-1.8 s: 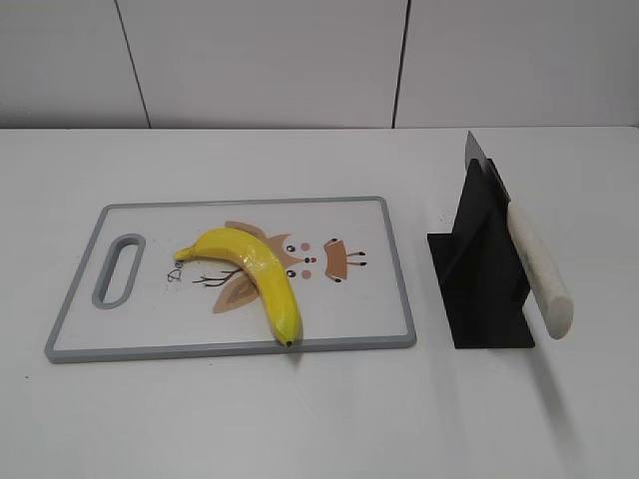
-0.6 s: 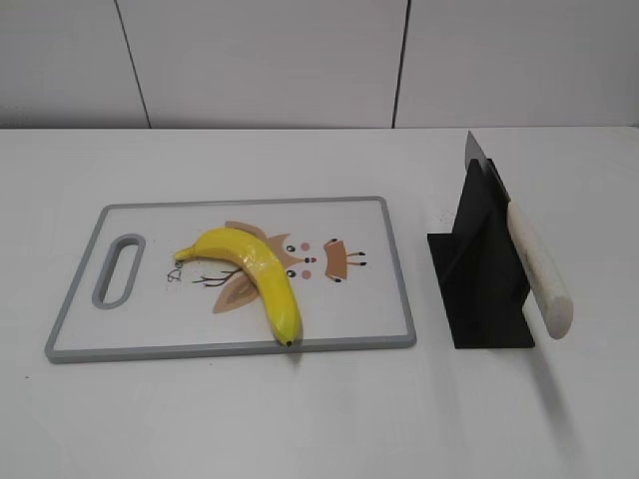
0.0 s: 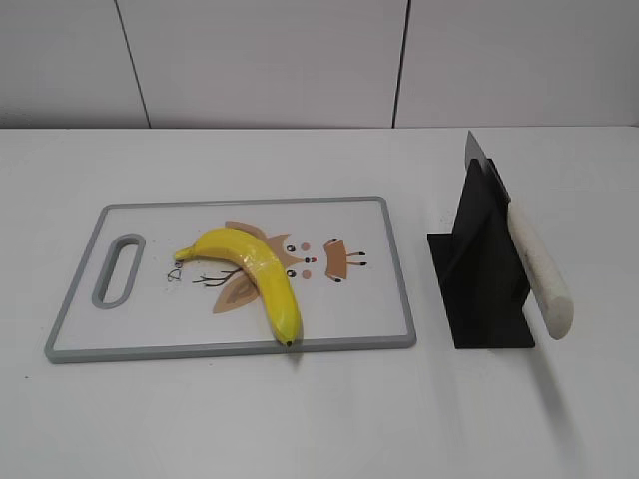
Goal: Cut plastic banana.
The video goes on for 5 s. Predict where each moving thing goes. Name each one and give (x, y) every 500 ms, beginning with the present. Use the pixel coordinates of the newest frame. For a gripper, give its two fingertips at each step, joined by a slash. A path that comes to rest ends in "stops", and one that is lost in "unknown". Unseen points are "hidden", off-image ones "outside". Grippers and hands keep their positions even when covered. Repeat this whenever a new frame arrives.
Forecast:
knife with white handle: (516, 230) (516, 230) (516, 230) (516, 230) (516, 230) (517, 229) (519, 226) (548, 186) (518, 64) (448, 38) (343, 74)
robot's left gripper: outside outside outside outside outside outside outside outside outside outside outside/(20, 67)
robot's right gripper: outside outside outside (566, 214)/(637, 205) (500, 281)/(569, 283) (522, 306)/(548, 307) (522, 296)/(543, 298) (561, 253)/(584, 254) (549, 130)/(569, 129) (525, 95)/(535, 84) (452, 115)/(453, 103)

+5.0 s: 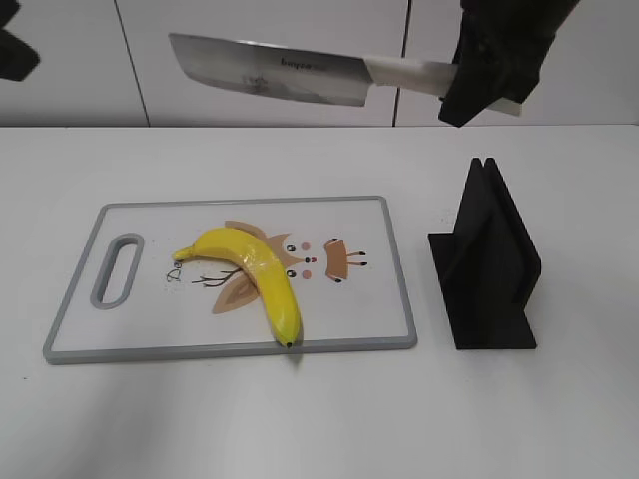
knife with white handle: (334, 78) (298, 130) (279, 172) (280, 203) (280, 234) (283, 232) (278, 168) (277, 127) (312, 109) (366, 86) (444, 97)
robot's left gripper: (29, 0)/(36, 67) (169, 92)/(163, 145) (193, 148)/(192, 158) (193, 163)/(193, 163) (209, 227)/(209, 227) (212, 250)/(212, 251) (194, 162)/(194, 162) (185, 120)/(188, 140) (131, 32)/(164, 83) outside outside
robot's right gripper: (448, 119)/(448, 107) (394, 174)/(392, 163) (380, 189)/(378, 178) (377, 185)/(375, 173) (374, 235)/(372, 225) (375, 254)/(374, 244) (379, 163)/(377, 150) (379, 145)/(378, 133) (386, 132)/(387, 121) (402, 87)/(414, 82) (459, 156)/(476, 155)

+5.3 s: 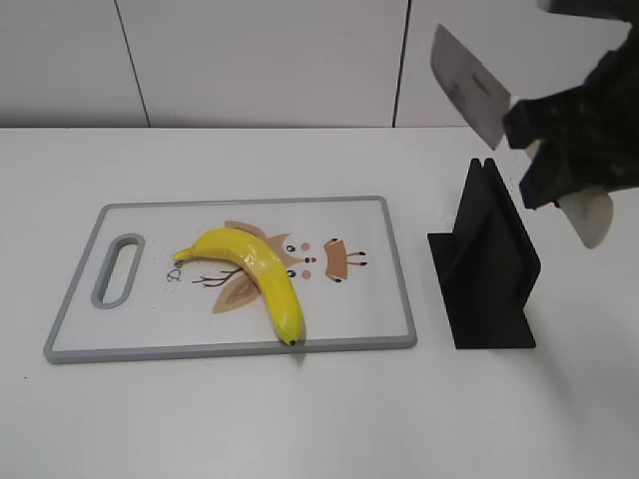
knife with white handle: (519, 135) (546, 157) (539, 183) (527, 220) (522, 239) stops
robot's right gripper: (530, 198)/(551, 198) (558, 222)/(580, 223) (546, 237)/(568, 238) (540, 296)/(560, 296) (521, 303)/(555, 306) (536, 247)/(618, 244) outside outside outside outside outside

